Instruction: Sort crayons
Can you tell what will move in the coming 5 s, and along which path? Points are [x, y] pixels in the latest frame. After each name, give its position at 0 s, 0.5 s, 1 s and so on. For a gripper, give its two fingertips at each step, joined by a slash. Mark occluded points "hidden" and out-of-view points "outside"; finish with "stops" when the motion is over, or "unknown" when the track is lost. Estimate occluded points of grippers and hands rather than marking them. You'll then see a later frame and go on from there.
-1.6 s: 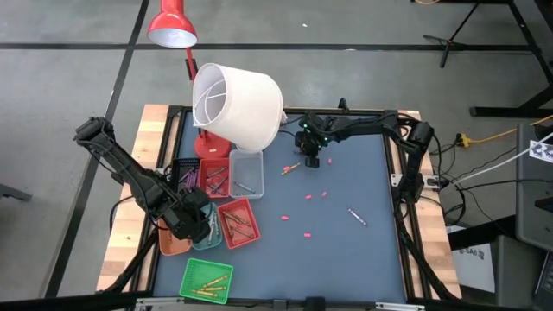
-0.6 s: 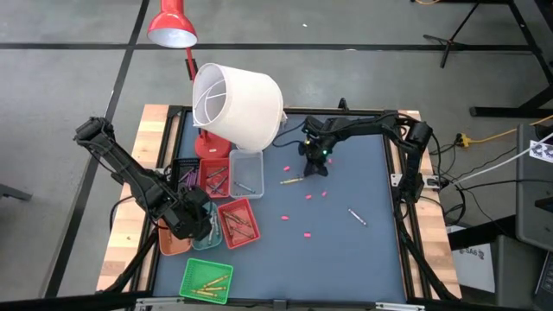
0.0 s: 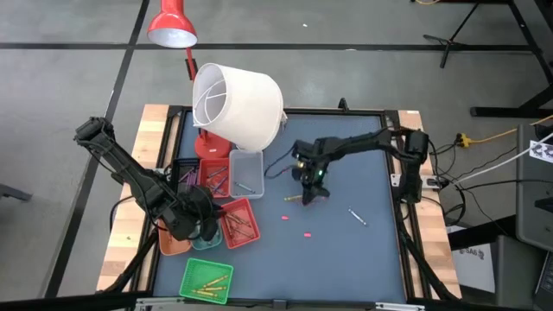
purple crayon: [304, 202] [274, 213] [250, 213] [237, 200] [231, 194] [230, 193] [229, 193] [233, 196] hidden hidden hidden
robot's left gripper: [224, 209]/[226, 213] [228, 211]/[229, 215] [228, 211]/[230, 216] [233, 204]/[234, 209] [242, 194]/[243, 200] [247, 190]/[248, 196] [247, 192]/[247, 193] [247, 194]/[247, 194] [221, 196]/[222, 196] [193, 180]/[194, 180] [191, 178]/[194, 180]
robot's right gripper: [305, 203]/[304, 203] [281, 230]/[280, 229] [250, 214]/[249, 213] [238, 201]/[238, 200] [234, 194]/[233, 192] [234, 193]/[233, 192] [234, 193]/[233, 192] [235, 199]/[233, 191] [248, 203]/[246, 194] [261, 221]/[258, 212] [280, 234]/[277, 225]

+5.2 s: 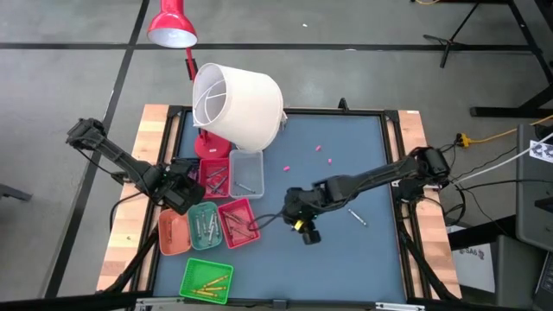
yellow crayon: hidden [296, 198] [296, 198] [296, 198] [296, 198] [296, 200] [287, 201] [270, 199] [263, 204] [263, 213] [262, 213]
robot's left gripper: [190, 178]/[194, 180] [190, 178]/[194, 180] [193, 179]/[197, 182] [193, 179]/[197, 182] [207, 186]/[210, 189] [233, 194]/[236, 198] [251, 206]/[252, 211] [254, 212]/[256, 217] [262, 210]/[263, 214] [267, 214]/[268, 219] [268, 213]/[268, 219]
robot's right gripper: [291, 230]/[288, 221] [307, 217]/[305, 208] [300, 203]/[299, 194] [305, 201]/[304, 193] [304, 203]/[303, 197] [303, 200]/[303, 200] [297, 203]/[297, 202] [277, 202]/[278, 201] [272, 209]/[271, 207] [273, 218]/[273, 217] [273, 216]/[272, 215]

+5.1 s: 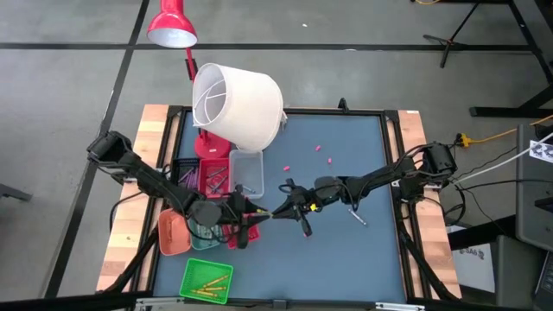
yellow crayon: [262, 213] [261, 212] [260, 215] [246, 241] [219, 270] hidden [210, 274] [211, 273] [210, 273] [210, 273] hidden
robot's left gripper: [268, 212]/[269, 217] [270, 210]/[270, 214] [270, 212]/[270, 212] [260, 245]/[259, 246] [214, 281]/[214, 282] [203, 279]/[203, 281] [208, 273]/[209, 277] [212, 270]/[213, 274] [214, 268]/[215, 272] [216, 267]/[217, 271] [220, 271]/[220, 275]
robot's right gripper: [273, 216]/[272, 215] [273, 216]/[272, 215] [273, 217]/[272, 215] [283, 233]/[280, 226] [291, 235]/[289, 229] [291, 235]/[289, 229] [297, 235]/[295, 230] [325, 220]/[326, 215] [347, 214]/[351, 208] [353, 216]/[356, 210] [352, 217]/[356, 212]

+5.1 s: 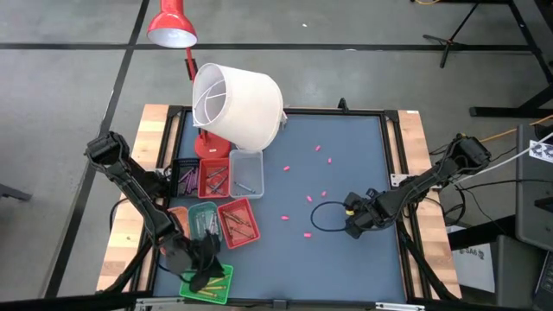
light gray crayon: hidden hidden hidden hidden [304, 217] [293, 203] [282, 201] [272, 202] [271, 207] stops
robot's left gripper: [223, 272]/[223, 276] [242, 250]/[241, 255] [254, 227]/[254, 232] [258, 219]/[259, 224] [264, 214]/[265, 220] [273, 207]/[273, 213] [276, 206]/[276, 211] [276, 208]/[276, 214] [274, 216]/[274, 222] [272, 215]/[272, 221] [276, 207]/[276, 213]
robot's right gripper: [352, 217]/[356, 212] [353, 216]/[354, 213] [350, 217]/[351, 216] [320, 231]/[320, 230] [302, 220]/[302, 219] [296, 202]/[296, 201] [282, 202]/[282, 201] [271, 205]/[271, 204] [271, 208]/[271, 207] stops

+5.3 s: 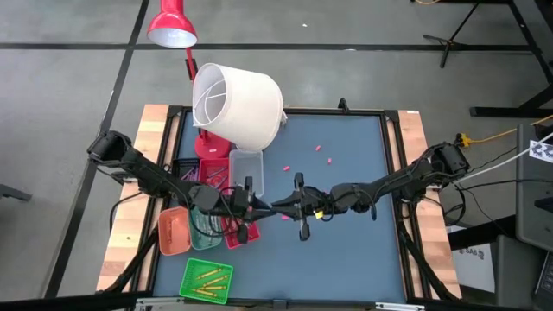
light gray crayon: [272, 206] [272, 207] [270, 214] [245, 221] [217, 224] [209, 225] stops
robot's left gripper: [276, 209]/[276, 212] [276, 211]/[276, 211] [275, 215]/[275, 215] [255, 221]/[255, 221] [209, 230]/[209, 230] [202, 227]/[203, 230] [219, 224]/[220, 228] [235, 193]/[235, 194] [212, 165]/[212, 165] stops
robot's right gripper: [271, 209]/[271, 208] [271, 209]/[271, 208] [273, 212]/[273, 202] [288, 211]/[287, 201] [289, 212]/[289, 202] [289, 212]/[289, 202] [291, 210]/[290, 201] [320, 190]/[319, 189] [360, 172]/[360, 172] [353, 177]/[353, 177] [353, 181]/[353, 181]

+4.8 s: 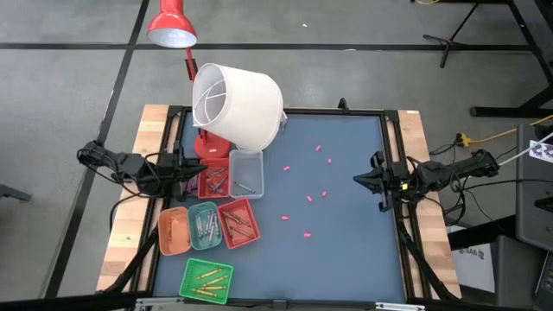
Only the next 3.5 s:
robot's right gripper: [354, 179]/[354, 179] [353, 179]/[353, 179] [348, 183]/[348, 183] [347, 177]/[347, 177] [344, 175]/[344, 175] stops

